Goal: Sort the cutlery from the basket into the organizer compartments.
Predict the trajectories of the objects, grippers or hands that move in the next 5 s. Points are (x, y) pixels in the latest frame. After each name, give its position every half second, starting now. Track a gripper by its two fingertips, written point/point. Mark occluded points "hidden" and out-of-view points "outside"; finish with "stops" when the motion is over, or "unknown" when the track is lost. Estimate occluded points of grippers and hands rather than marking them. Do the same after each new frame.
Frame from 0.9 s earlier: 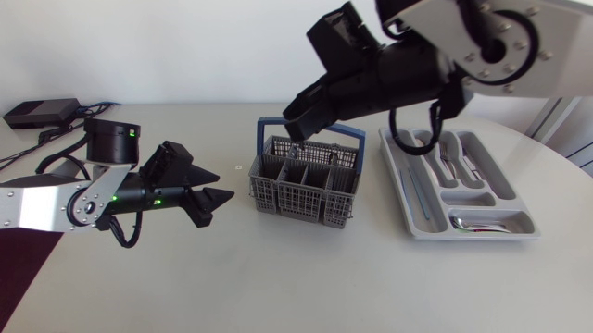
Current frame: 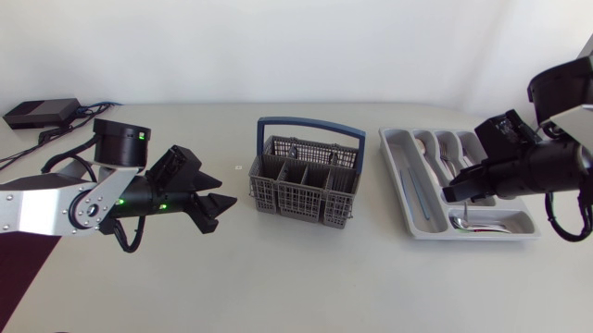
gray cutlery basket with blue handle: (307, 176) (307, 176) (307, 176) (307, 176) (306, 176) (300, 174) (290, 173) stops
small metal spoon: (465, 209) (498, 222) hidden (490, 227) stops
robot's left gripper: (222, 190)/(237, 208) (221, 188)/(237, 207) (220, 188)/(235, 206) (224, 168)/(240, 184) (234, 173)/(249, 185) (235, 174)/(250, 186) (225, 183)/(240, 196) (222, 184)/(237, 196) (204, 166)/(222, 179) (165, 144)/(197, 164) (129, 146)/(168, 163)
robot's right gripper: (451, 188)/(452, 187) (483, 191)/(484, 191) (469, 216)/(474, 214) (449, 200)/(469, 190) (383, 190)/(400, 180) (353, 175)/(368, 166) (342, 172)/(358, 162) (343, 173)/(360, 162) (374, 177)/(404, 161) (433, 166)/(479, 147) (476, 174)/(532, 157)

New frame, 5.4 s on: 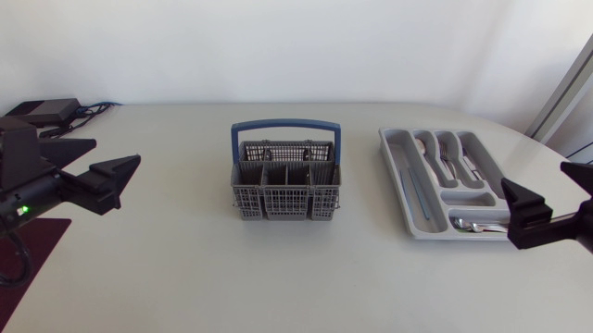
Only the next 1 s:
robot's left gripper: (101, 149)/(147, 167) (83, 167)/(134, 182) (78, 196)/(130, 203)
robot's right gripper: (496, 183)/(560, 167) (478, 198)/(537, 191) (467, 206)/(520, 206)

